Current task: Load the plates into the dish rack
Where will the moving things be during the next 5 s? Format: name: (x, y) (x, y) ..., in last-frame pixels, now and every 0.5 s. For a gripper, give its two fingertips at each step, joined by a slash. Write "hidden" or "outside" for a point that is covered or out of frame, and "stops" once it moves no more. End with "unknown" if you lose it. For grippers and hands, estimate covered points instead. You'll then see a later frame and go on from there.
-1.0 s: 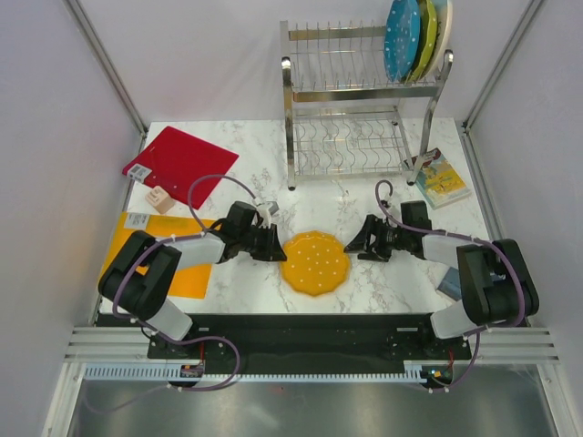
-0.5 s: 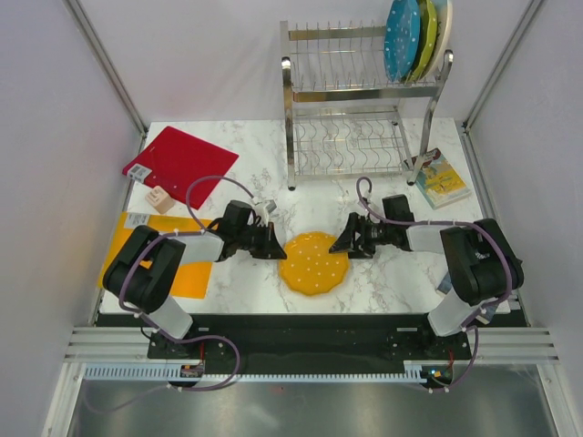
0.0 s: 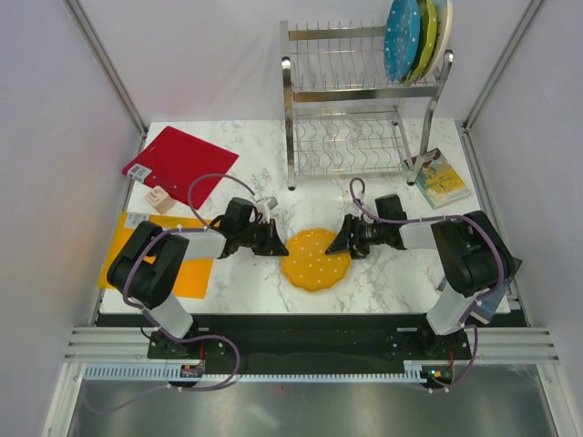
orange polka-dot plate: (315, 259) (315, 257) (326, 207) (339, 153) (371, 36) hidden hidden hidden (387, 35) hidden hidden
robot's left gripper: (287, 253)/(287, 253) (287, 252)/(287, 252) (266, 225)/(279, 227) (235, 211)/(260, 215) (234, 216)/(258, 217) (238, 220)/(261, 222) stops
robot's right gripper: (326, 253)/(335, 257) (329, 253)/(333, 256) (338, 244)/(342, 245) (352, 158)/(356, 154) (392, 28)/(402, 26) (388, 21)/(398, 20) (397, 16)/(407, 14) (396, 28)/(405, 26) (395, 29)/(404, 27) (397, 32)/(406, 31) (399, 32)/(408, 31)

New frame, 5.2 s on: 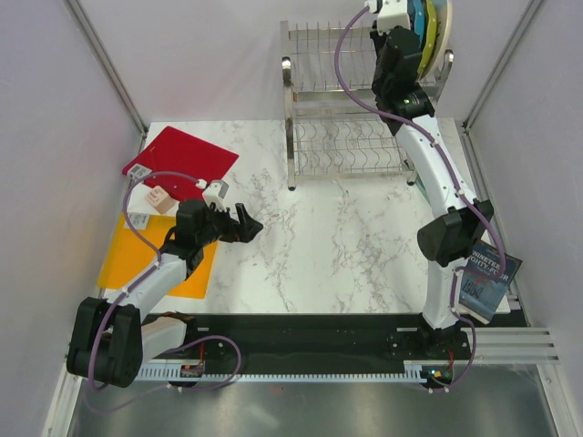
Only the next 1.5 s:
robot's left gripper: (239, 222)/(261, 225) (239, 223)/(261, 226) (228, 191)/(253, 194) (225, 143)/(253, 152)
robot's right gripper: (399, 33)/(411, 31) (400, 26)/(419, 23) (398, 82)/(442, 71) (366, 194)/(396, 185)

